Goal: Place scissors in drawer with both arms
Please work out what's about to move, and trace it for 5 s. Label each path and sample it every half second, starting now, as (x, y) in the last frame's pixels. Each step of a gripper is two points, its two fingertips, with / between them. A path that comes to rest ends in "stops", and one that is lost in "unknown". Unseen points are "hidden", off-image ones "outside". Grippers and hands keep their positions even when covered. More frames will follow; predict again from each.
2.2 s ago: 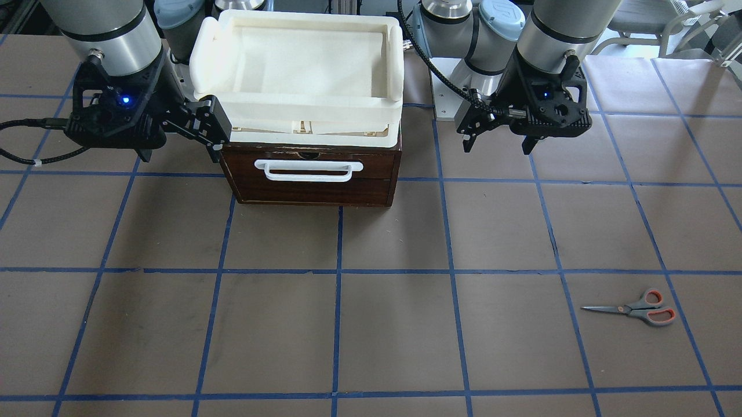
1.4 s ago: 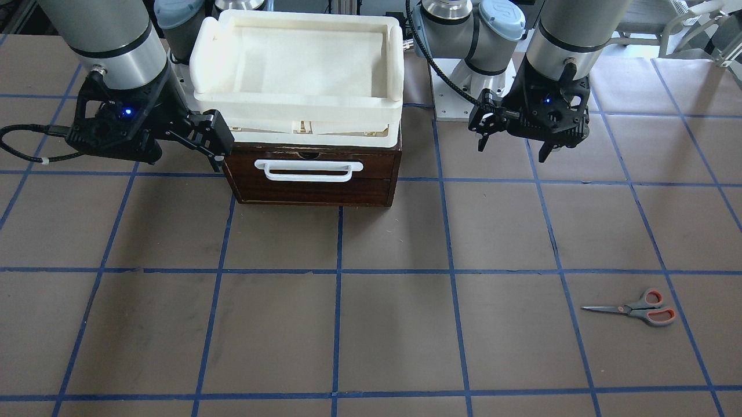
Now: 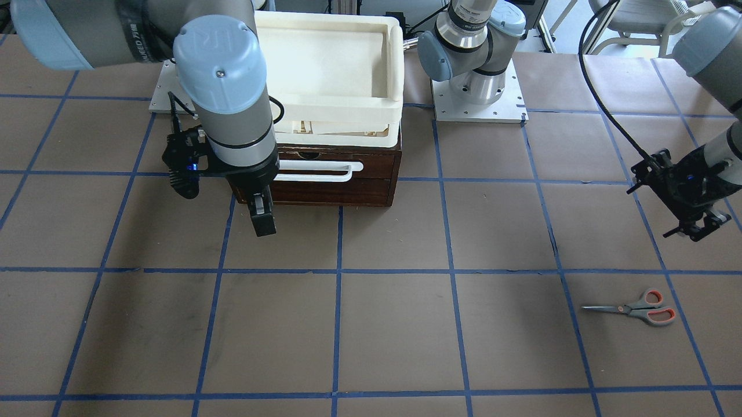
robot's left gripper: (661, 232)/(628, 193) (672, 284)/(643, 243) (664, 305)/(641, 265) (655, 318)/(638, 278) (649, 326)/(635, 287) (641, 328)/(629, 289) (636, 326)/(627, 292) (632, 321)/(626, 299) stops
robot's right gripper: (265, 224)/(257, 176) (300, 225)/(295, 180) (308, 224)/(307, 179) (307, 214)/(307, 170) (306, 213)/(307, 168) (306, 213)/(307, 169) (309, 211)/(311, 168) (310, 210)/(312, 167) (310, 210)/(311, 168) (311, 218)/(312, 177) (316, 234)/(314, 192)

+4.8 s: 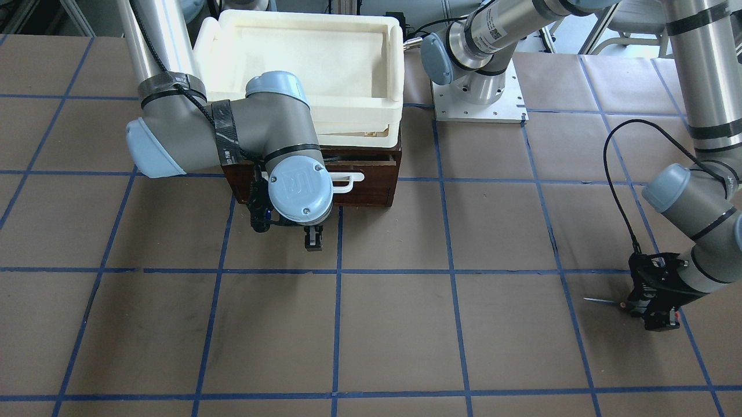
orange and grey scissors: (640, 305) (640, 301) (634, 285) (615, 244) (595, 209) (572, 185) (551, 163) (537, 163) (524, 163) stops
wooden drawer with white handle: (311, 147) (312, 155) (312, 161) (310, 166) (308, 172) (306, 180) (305, 188) (303, 195) (302, 201) (301, 206) (301, 208)
robot's left gripper: (631, 318)/(626, 302) (631, 318)/(627, 302) (631, 300)/(627, 283) (620, 257)/(617, 238) (577, 221)/(576, 202) (555, 178)/(556, 160) (536, 178)/(536, 159) (511, 178)/(511, 159) stops
robot's right gripper: (313, 227)/(313, 185) (319, 242)/(316, 200) (322, 252)/(318, 208) (319, 256)/(313, 212) (319, 267)/(313, 222) (318, 276)/(311, 231) (313, 288)/(307, 242) (314, 296)/(307, 250) (309, 306)/(302, 259) (309, 313)/(301, 266) (309, 313)/(301, 266)

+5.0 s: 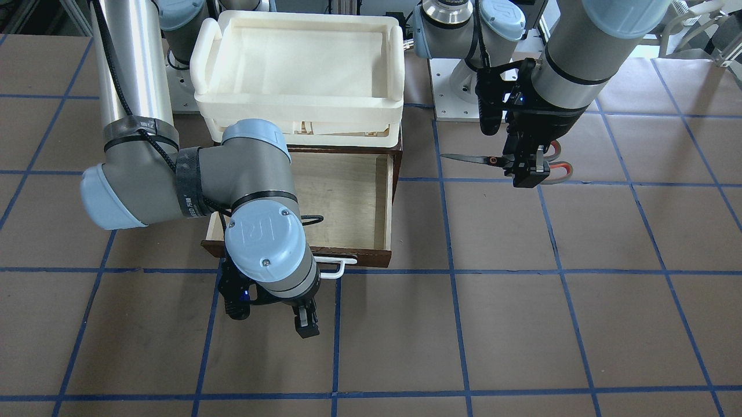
orange and grey scissors: (518, 163) (495, 160) (463, 163) (414, 179) (374, 192) (349, 199) (334, 203) stops
robot's left gripper: (508, 177)/(506, 158) (506, 177)/(504, 158) (455, 172)/(454, 153) (404, 194)/(405, 176) (367, 211)/(368, 193) (338, 214)/(339, 197) (323, 214)/(325, 198) (321, 215)/(323, 198) (323, 214)/(325, 198) (322, 212)/(324, 196) (322, 217)/(325, 189)
robot's right gripper: (308, 313)/(301, 266) (302, 296)/(291, 248) (253, 271)/(223, 227) (185, 235)/(132, 207) (139, 196)/(73, 180) (140, 180)/(72, 170) (151, 170)/(83, 162) (156, 168)/(89, 160) stops

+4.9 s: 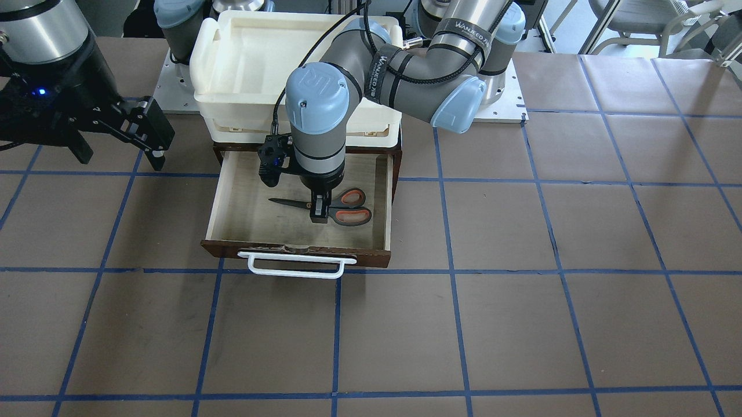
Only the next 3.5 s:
robot's left gripper: (322, 215)/(325, 192) (321, 218)/(325, 178) (373, 207)/(364, 164) (457, 201)/(423, 162) (487, 174)/(432, 156) (503, 139)/(446, 132) (510, 130)/(454, 124) (507, 127)/(453, 121)
robot's right gripper: (160, 166)/(93, 158) (179, 164)/(112, 158) (180, 166)/(113, 160) (179, 166)/(112, 160) (180, 165)/(114, 159) stops

